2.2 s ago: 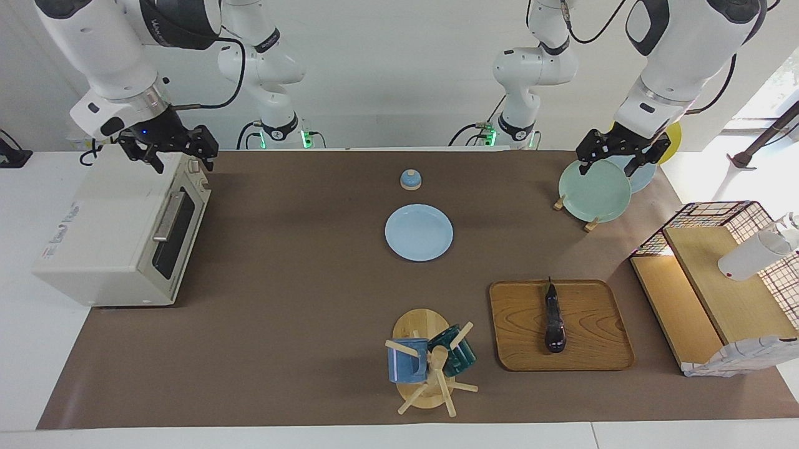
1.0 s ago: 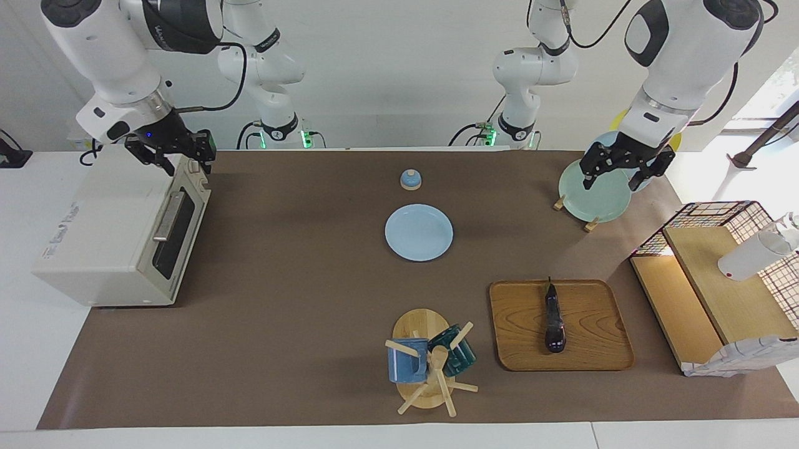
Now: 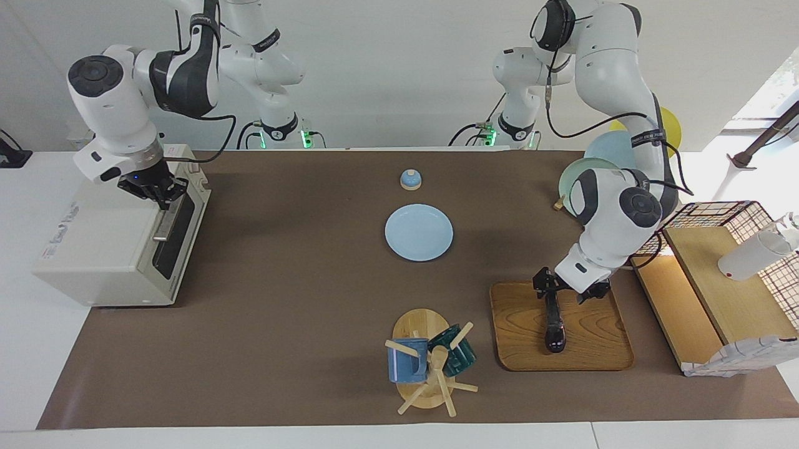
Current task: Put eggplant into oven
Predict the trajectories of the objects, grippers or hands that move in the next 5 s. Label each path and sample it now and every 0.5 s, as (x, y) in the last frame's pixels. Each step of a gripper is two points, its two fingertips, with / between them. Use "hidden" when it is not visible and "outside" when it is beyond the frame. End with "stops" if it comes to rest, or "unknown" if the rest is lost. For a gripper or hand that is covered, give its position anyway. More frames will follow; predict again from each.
dark purple eggplant: (554, 319) (554, 319) (554, 319) (553, 320) (551, 320) (544, 312) (519, 282) (444, 245) (432, 238) stops
oven door with glass window: (178, 231) (183, 233) (194, 240) (204, 245) (212, 249) stops
robot's left gripper: (542, 297)/(579, 302) (540, 308)/(576, 314) (538, 313)/(575, 321) (537, 314)/(573, 323) (540, 318)/(565, 324) (545, 314)/(558, 317) (516, 273)/(530, 276) (431, 240)/(443, 241) (425, 237)/(436, 237) (418, 235)/(443, 236) (472, 227)/(508, 229)
robot's right gripper: (164, 207)/(165, 207) (171, 212)/(171, 212) (219, 226)/(219, 226) (250, 252)/(250, 252) (254, 258)/(255, 258) (247, 248)/(264, 248) (235, 236)/(271, 237) (230, 230)/(267, 229) (232, 211)/(272, 208) (244, 214)/(283, 209) (292, 211)/(331, 206)

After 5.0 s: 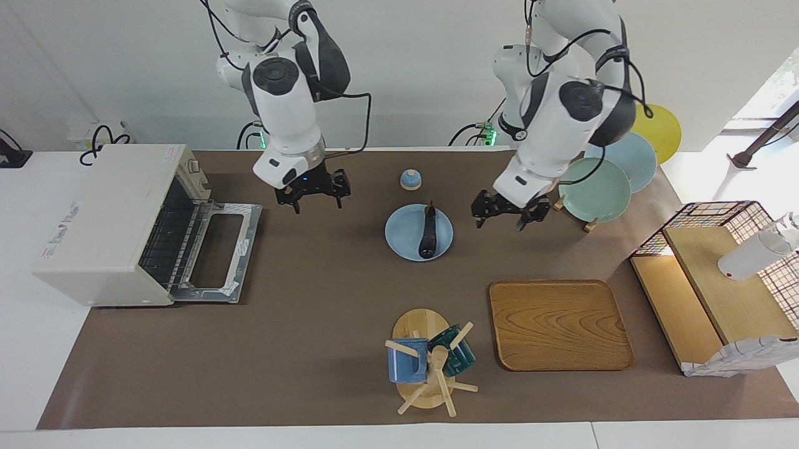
dark purple eggplant: (428, 233) (428, 233) (428, 233) (428, 233) (423, 232) (370, 233) (251, 243) (192, 246) (174, 243) (189, 236) (195, 234)
light blue plate: (418, 232) (418, 232) (418, 232) (418, 232) (414, 232) (362, 233) (255, 240) (197, 243) (180, 241) stops
robot's left gripper: (481, 227)/(518, 229) (575, 200)/(615, 200) (575, 159)/(616, 159) (574, 166)/(615, 166) (578, 176)/(619, 176) (579, 176)/(621, 176) (577, 173)/(619, 174) (578, 172)/(619, 172) stops
robot's right gripper: (298, 212)/(337, 207) (400, 219)/(436, 215) (441, 237)/(473, 234) (446, 238)/(466, 236) (449, 235)/(451, 234) (402, 226)/(403, 226) (285, 231)/(286, 231) (232, 229)/(233, 228) (215, 228)/(216, 228) (208, 228)/(224, 223) (252, 241)/(253, 240)

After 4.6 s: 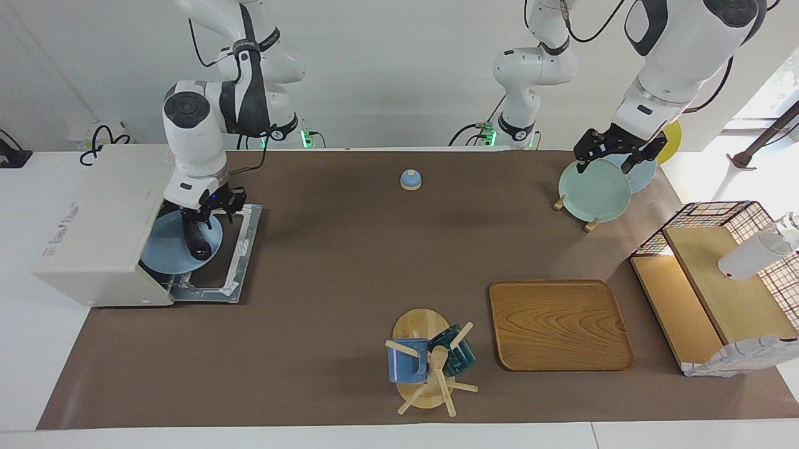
dark purple eggplant: (195, 234) (195, 234) (195, 234) (195, 234) (195, 234) (195, 234) (195, 234) (190, 234) (166, 237) hidden hidden
light blue plate: (181, 242) (181, 242) (181, 242) (181, 242) (181, 242) (181, 242) (181, 241) (175, 241) (148, 241) (140, 239) (140, 239)
oven door with glass window: (217, 252) (217, 252) (217, 252) (217, 252) (217, 252) (217, 252) (217, 251) (212, 247) (184, 233) stops
robot's right gripper: (210, 227)/(229, 222) (255, 248)/(255, 248) (251, 252)/(252, 252) (251, 252)/(252, 252) (252, 252)/(252, 252) (266, 253)/(267, 253) (262, 253)/(262, 253) (250, 248)/(251, 248) (187, 219)/(188, 219) (171, 213)/(175, 212) (145, 166)/(186, 160)

